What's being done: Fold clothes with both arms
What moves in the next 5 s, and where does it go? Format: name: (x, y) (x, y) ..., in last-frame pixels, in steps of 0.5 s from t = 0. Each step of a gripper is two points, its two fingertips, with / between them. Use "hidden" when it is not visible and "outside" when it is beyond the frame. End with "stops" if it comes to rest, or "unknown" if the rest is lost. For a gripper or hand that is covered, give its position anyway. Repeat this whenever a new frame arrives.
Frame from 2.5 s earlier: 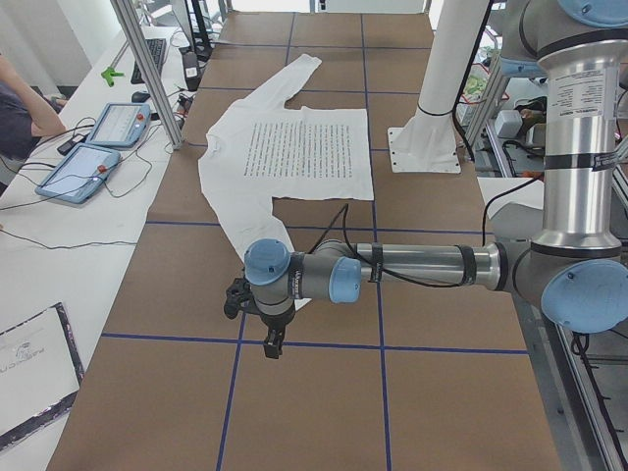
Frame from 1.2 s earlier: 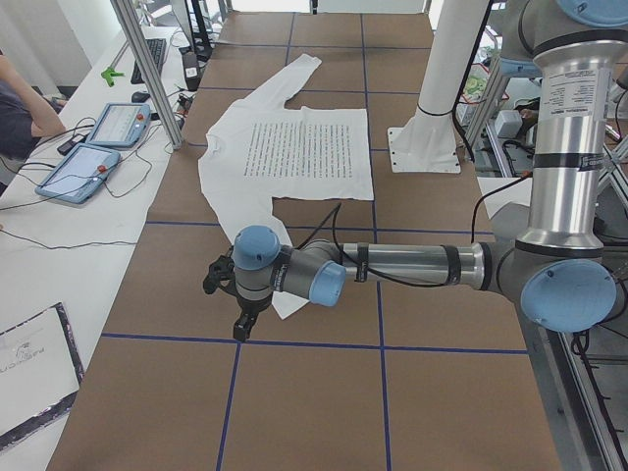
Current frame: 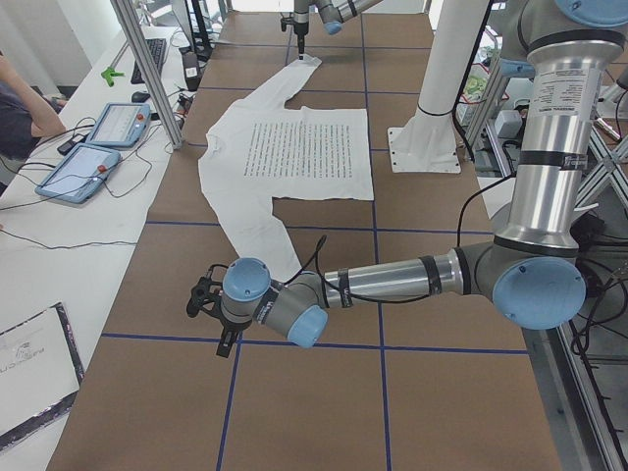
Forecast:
robot's right gripper: (303, 60)/(303, 51) (305, 59)/(305, 51) (308, 59)/(308, 52) (308, 59)/(308, 57) (306, 55)/(306, 55) (298, 51)/(298, 51) (280, 62)/(280, 62) (269, 76)/(269, 76) (264, 75)/(264, 75) (273, 106)/(273, 106) (274, 130)/(274, 130)

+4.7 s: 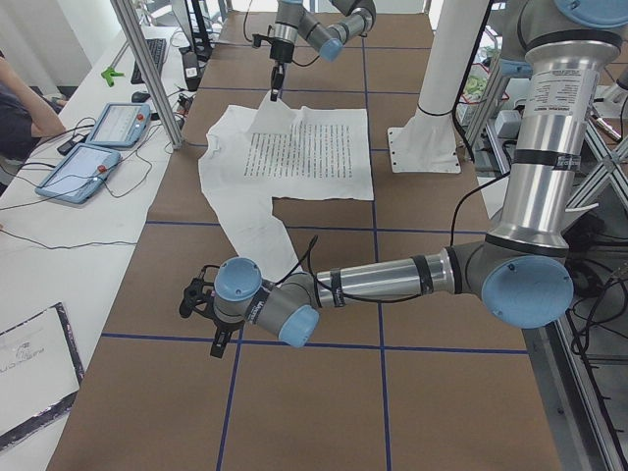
robot's left gripper: (219, 348)/(232, 315) (218, 347)/(231, 314) (214, 348)/(227, 316) (210, 345)/(223, 313) (210, 327)/(220, 296) (247, 317)/(252, 287) (277, 310)/(278, 282) (280, 315)/(281, 288) (281, 321)/(281, 296) stops
robot's right gripper: (274, 115)/(274, 115) (272, 137)/(272, 137) (276, 153)/(276, 152) (283, 161)/(281, 154) (283, 144)/(283, 133) (286, 104)/(287, 93) (292, 77)/(291, 66) (294, 69)/(293, 58) stops

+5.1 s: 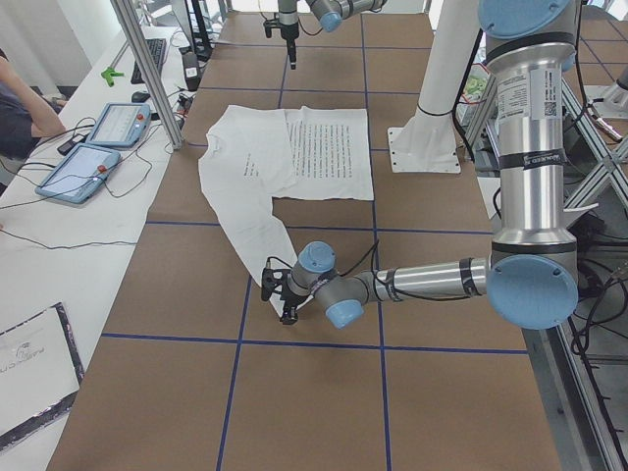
white printed long-sleeve shirt: (276, 174) (276, 174) (276, 174) (276, 174) (276, 173) (276, 171) (278, 165) (281, 157) (283, 149) stops
robot's left gripper: (282, 320)/(283, 300) (282, 319)/(283, 301) (282, 317)/(283, 304) (282, 310)/(282, 307) (281, 297)/(281, 296) (276, 252)/(276, 252) (264, 180)/(264, 180) (261, 114)/(261, 114) (257, 79)/(257, 79) (276, 76)/(276, 76) (275, 93)/(275, 93)
robot's right gripper: (295, 69)/(293, 58) (295, 69)/(293, 58) (295, 69)/(293, 58) (295, 69)/(293, 58) (295, 67)/(293, 57) (294, 59)/(294, 49) (297, 48)/(295, 37) (301, 41)/(299, 30) stops

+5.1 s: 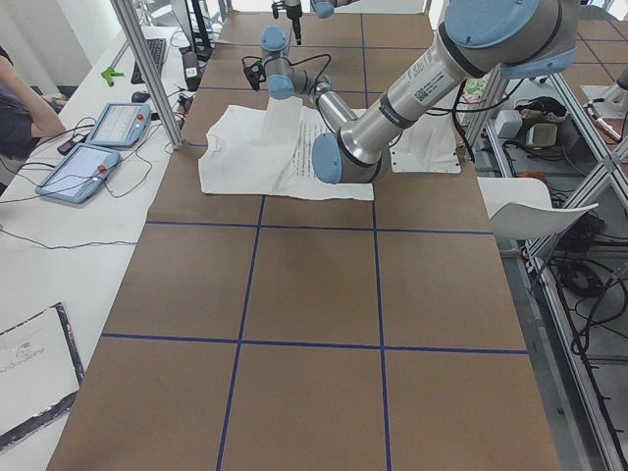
robot's left gripper: (275, 95)/(275, 95) (288, 101)/(288, 101) (296, 103)/(292, 94) (300, 115)/(292, 96) (304, 140)/(299, 119) (312, 161)/(312, 140) (317, 172)/(318, 151) (321, 168)/(322, 146) stops
robot's right gripper: (301, 44)/(299, 34) (298, 45)/(296, 35) (295, 44)/(293, 35) (295, 42)/(293, 33) (309, 50)/(308, 42) (324, 69)/(325, 61) (348, 95)/(351, 86) (361, 109)/(363, 98) (362, 115)/(364, 105) stops

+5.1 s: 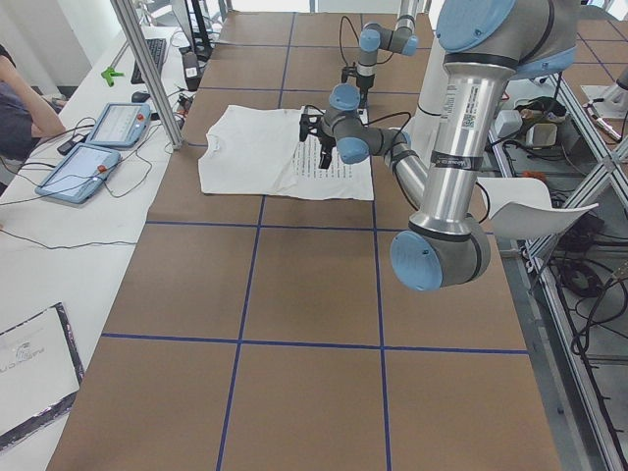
robot's left gripper: (321, 167)/(322, 145) (321, 167)/(322, 145) (321, 168)/(322, 146) (321, 170)/(322, 148) (346, 180)/(343, 159) (367, 190)/(362, 171) (369, 196)/(363, 178) (368, 200)/(363, 184) (368, 202)/(363, 188) stops
robot's right gripper: (362, 114)/(364, 105) (363, 114)/(364, 107) (364, 112)/(364, 111) (364, 111)/(364, 110) (362, 109)/(362, 108) (359, 107)/(359, 106) (358, 105)/(358, 105) (357, 105)/(357, 104) stops

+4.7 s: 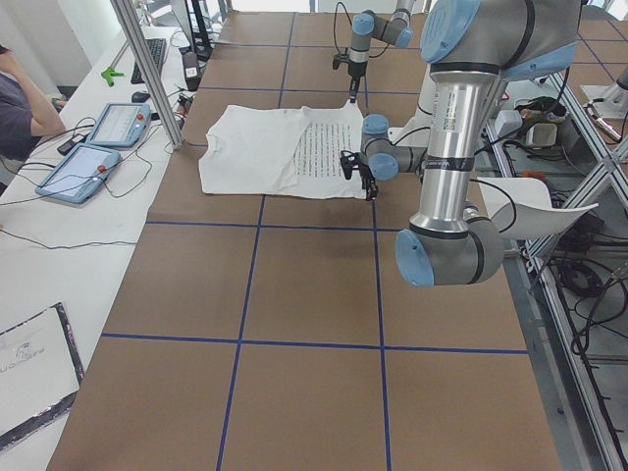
white printed long-sleeve shirt: (286, 153) (286, 153) (286, 153) (285, 152) (283, 152) (279, 151) (269, 150) (263, 149) (259, 148) (256, 147) (253, 146)
robot's left gripper: (368, 200)/(364, 189) (368, 201)/(365, 190) (368, 198)/(365, 192) (367, 193)/(366, 192) (367, 186)/(367, 185) (354, 180)/(354, 180) (334, 169)/(334, 169) (314, 160)/(314, 159) (280, 159)/(279, 158) (249, 156)/(249, 156) (232, 161)/(231, 161)
robot's right gripper: (353, 103)/(354, 102) (353, 103)/(353, 102) (352, 102)/(352, 102) (352, 102)/(352, 102) (351, 100)/(351, 100) (346, 97)/(346, 96) (333, 90)/(333, 89) (312, 84)/(312, 83) (288, 73)/(288, 72) (272, 76)/(272, 76) (260, 81)/(261, 81)

